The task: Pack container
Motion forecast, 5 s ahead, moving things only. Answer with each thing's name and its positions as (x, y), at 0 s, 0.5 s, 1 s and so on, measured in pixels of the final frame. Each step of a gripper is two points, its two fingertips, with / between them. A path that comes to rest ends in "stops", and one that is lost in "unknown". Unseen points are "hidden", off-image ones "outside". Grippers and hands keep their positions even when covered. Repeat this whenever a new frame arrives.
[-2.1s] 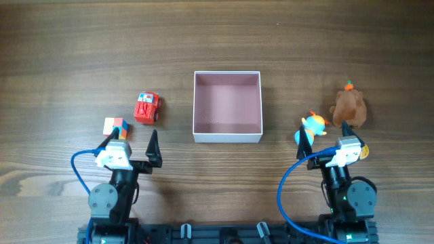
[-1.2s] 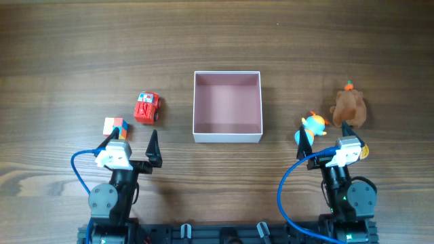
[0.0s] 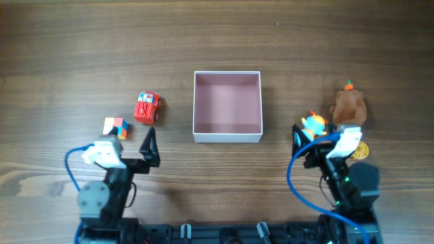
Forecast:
white box with pink interior: (228, 106) (228, 106) (228, 106) (228, 106) (228, 106) (228, 106) (228, 106) (228, 106) (228, 106) (228, 103) (221, 99)
red toy truck: (147, 108) (147, 108) (147, 108) (147, 108) (148, 108) (148, 108) (148, 108) (149, 108) (183, 73) (207, 76) (205, 89)
robot's left gripper: (116, 127)/(151, 128) (110, 77)/(147, 68) (125, 101)/(158, 99) (128, 108)/(158, 109) (141, 111)/(158, 113) (139, 111)/(160, 113) (138, 108)/(159, 110) (142, 108)/(155, 110) (153, 76)/(168, 77) (207, 84)/(221, 87) (196, 86)/(208, 88)
robot's right gripper: (295, 126)/(327, 123) (297, 113)/(332, 115) (300, 111)/(336, 113) stops

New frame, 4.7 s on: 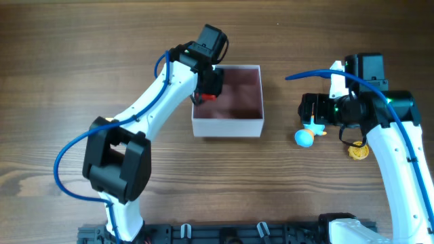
white box with pink interior: (228, 101) (218, 98) (216, 99) (216, 100) (216, 100) (213, 97) stops
red toy truck: (210, 86) (203, 91) (201, 91) (201, 91) (201, 91) (198, 88) stops
multicolored puzzle cube: (115, 128) (115, 128) (115, 128) (115, 128) (115, 128) (115, 128) (115, 128) (115, 128) hidden hidden (128, 109)
robot's left gripper: (203, 84)/(216, 87) (192, 86)/(212, 88) (191, 84)/(214, 89) (215, 87)/(215, 87) (217, 91)/(217, 91) (210, 84)/(210, 84) (122, 83)/(146, 80) (97, 120)/(122, 111) (107, 132)/(133, 128) (114, 134)/(129, 131) (113, 122)/(129, 120)

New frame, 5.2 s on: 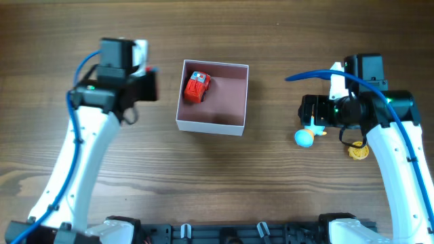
multicolored puzzle cube: (146, 76) (222, 85) (223, 85) hidden hidden hidden hidden (216, 82) stops
blue and orange toy duck: (311, 129) (311, 129) (311, 129) (311, 129) (311, 129) (311, 129) (311, 129) (311, 129) (311, 129) (295, 111) (259, 65)
robot's left gripper: (137, 82)/(155, 83) (212, 93)/(225, 99) (210, 86)/(232, 95) (235, 83)/(235, 83) (239, 88)/(239, 88) (227, 85)/(227, 85) (212, 71)/(229, 82) (114, 91)/(149, 83) (116, 91)/(151, 84) (116, 92)/(151, 84) (105, 94)/(140, 84)
robot's right gripper: (301, 112)/(336, 114) (301, 112)/(336, 114) (301, 112)/(336, 114) (301, 113)/(336, 115) (301, 113)/(336, 115) (301, 113)/(336, 115) (301, 111)/(336, 113) (295, 102)/(321, 124) (299, 116)/(323, 136) (310, 128)/(311, 129) (271, 49)/(272, 49)

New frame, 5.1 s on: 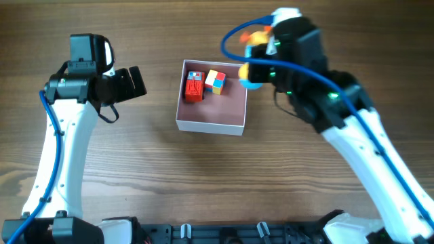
white box with pink interior: (213, 97) (215, 98) (219, 99) (234, 99) (238, 101) stops
red toy truck: (195, 86) (197, 86) (201, 87) (214, 89) (219, 89) stops
multicolored puzzle cube: (216, 82) (218, 82) (222, 83) (233, 84) (240, 84) (241, 85) (241, 85) (241, 85) (241, 85) hidden (241, 85)
blue and orange toy duck: (254, 58) (235, 81) (244, 88) (255, 88) (258, 93) (258, 95) (258, 95) (258, 95) (258, 95) hidden hidden
brown capybara plush: hidden (349, 107) (349, 107) (349, 107) (349, 107) (349, 107) (348, 107) (337, 102) (268, 69) (234, 111) (234, 115)
robot's right gripper: (251, 51)/(252, 51) (231, 78)/(232, 79) (244, 80)/(247, 80) (252, 79)/(263, 80) (249, 89)/(267, 89) (308, 67)/(339, 83) (343, 99)/(374, 111) (347, 112)/(349, 112) (261, 80)/(264, 78) (238, 120)/(244, 110) (234, 122)/(247, 102)

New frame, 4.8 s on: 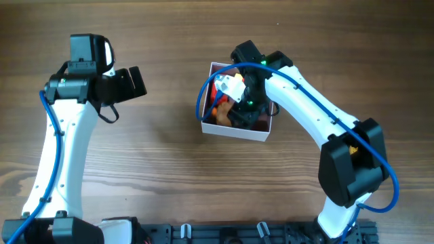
white box with pink interior: (239, 102) (239, 102) (239, 102) (239, 102) (239, 102) (239, 102) (239, 102) (239, 102) (239, 102) (231, 102) (220, 103)
red toy truck: (220, 89) (220, 89) (220, 89) (220, 89) (220, 89) (220, 89) (220, 89) (220, 89) (220, 89) (212, 91) (201, 92)
multicolored puzzle cube: (241, 85) (241, 85) (241, 85) (241, 85) (241, 85) (241, 85) hidden hidden hidden (233, 86) (221, 87)
blue and orange toy duck: hidden (258, 96) (258, 96) (258, 96) (258, 96) (258, 96) hidden (258, 96) (258, 96) (251, 95) (239, 95)
brown capybara plush: (233, 115) (234, 116) (234, 116) (234, 116) (234, 116) (234, 116) (234, 116) (234, 116) (234, 117) (228, 117) (219, 119)
small yellow round toy: (358, 150) (358, 150) (358, 150) (357, 149) (346, 135) (301, 74) hidden (213, 108) (213, 108) (206, 110) (196, 113)
robot's left gripper: (105, 94)/(140, 84) (105, 94)/(140, 84) (105, 94)/(140, 84) (105, 94)/(140, 84) (105, 94)/(140, 84) (105, 94)/(140, 84) (105, 94)/(140, 84) (105, 94)/(140, 84) (105, 94)/(140, 85) (105, 94)/(140, 85) (104, 85)/(139, 76)
robot's right gripper: (235, 126)/(246, 108) (306, 69)/(347, 71) (353, 130)/(371, 158) (349, 138)/(362, 156) (351, 141)/(359, 153) (332, 74)/(347, 79) (214, 106)/(225, 98) (211, 111)/(230, 97) (302, 74)/(317, 80) (267, 88)/(280, 90) (271, 74)/(297, 74)

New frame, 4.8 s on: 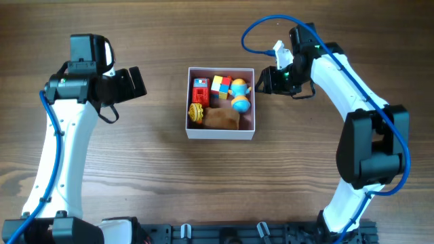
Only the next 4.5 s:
robot's left gripper: (105, 94)/(140, 84) (99, 89)/(136, 79) (94, 166)/(135, 162) (94, 167)/(135, 163) (94, 167)/(135, 163) (94, 167)/(135, 163) (91, 164)/(132, 159) (104, 127)/(142, 126) (116, 128)/(152, 132) (116, 128)/(152, 132)
robot's right gripper: (257, 89)/(272, 91) (307, 53)/(347, 53) (324, 134)/(362, 144) (325, 134)/(361, 145) (306, 124)/(346, 116) (299, 129)/(336, 121) stops

